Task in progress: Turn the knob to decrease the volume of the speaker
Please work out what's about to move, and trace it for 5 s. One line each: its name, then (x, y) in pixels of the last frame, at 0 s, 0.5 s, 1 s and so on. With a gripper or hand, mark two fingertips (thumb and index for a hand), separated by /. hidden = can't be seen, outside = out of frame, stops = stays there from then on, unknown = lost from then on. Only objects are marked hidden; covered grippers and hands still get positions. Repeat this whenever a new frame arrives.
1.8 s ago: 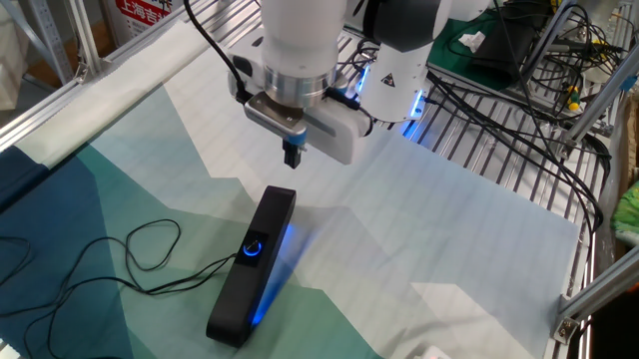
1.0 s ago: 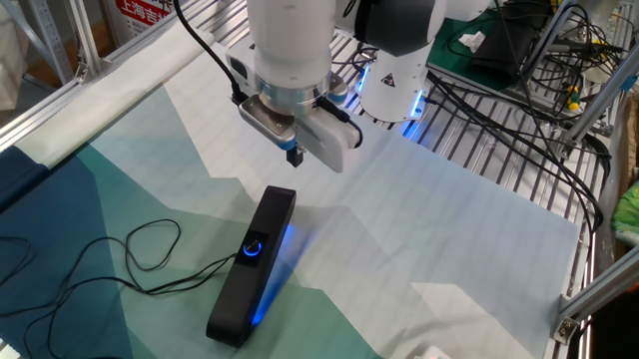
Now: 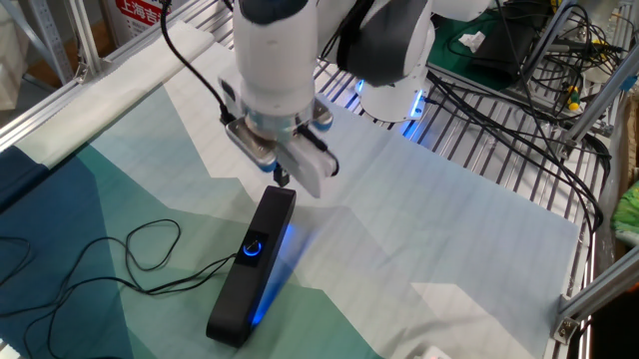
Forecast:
gripper: (284, 179)/(284, 179) (272, 196)/(272, 196) (267, 201)/(267, 201) (266, 203)/(266, 203) (266, 203)/(266, 203) (266, 205)/(266, 205) (266, 207)/(266, 207) (263, 213)/(263, 213) (259, 220)/(259, 220) (260, 225)/(260, 225) (259, 234)/(259, 234)

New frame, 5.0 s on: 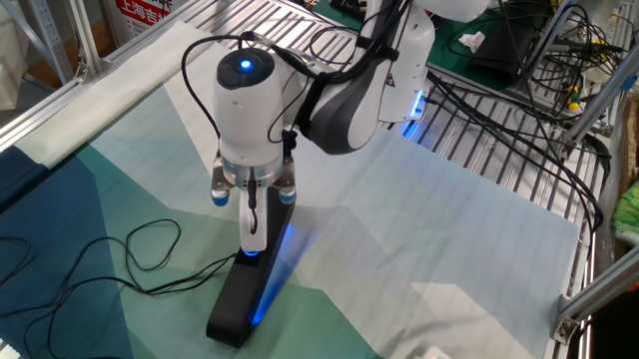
black soundbar speaker: (252, 265) (252, 265) (252, 265) (255, 266) (258, 267) (260, 266) (262, 263) (263, 260) (265, 257) (267, 254) (269, 251)
human hand: outside outside (291, 346)/(241, 353) (265, 332)/(223, 340) (257, 318)/(215, 329) (268, 312)/(222, 326) (277, 307)/(232, 323) (287, 303)/(241, 321) (296, 298)/(250, 318) (305, 293)/(260, 316) (315, 288)/(269, 313)
gripper: (259, 233)/(259, 233) (256, 238)/(256, 238) (253, 244)/(253, 244) (252, 246)/(252, 246) (252, 246)/(252, 246) (253, 246)/(253, 246) (252, 244)/(252, 244) stops

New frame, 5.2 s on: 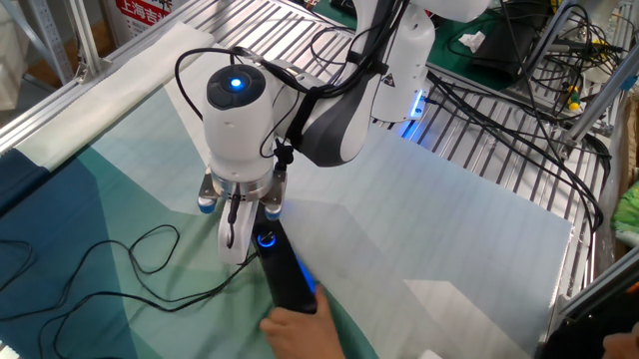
human hand: (318, 286)/(273, 312) (326, 322)/(265, 309) (316, 317)/(256, 311) (303, 325)/(259, 326) outside outside outside outside outside outside outside
gripper: (248, 241)/(248, 241) (253, 222)/(245, 261) (263, 219)/(264, 258) (267, 218)/(273, 257) (266, 220)/(271, 259) (266, 220)/(266, 259) (268, 220)/(260, 259) (268, 222)/(255, 260) stops

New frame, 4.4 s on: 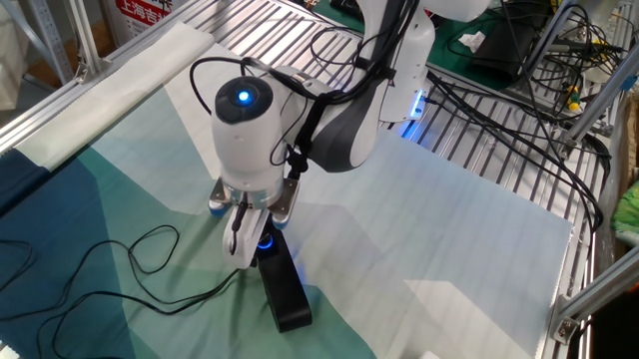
gripper: (268, 223)/(255, 262) (267, 225)/(254, 264) (267, 225)/(254, 264) (267, 225)/(254, 264) (267, 225)/(254, 264) (267, 225)/(254, 264) (267, 225)/(254, 264) (262, 240)/(260, 247) stops

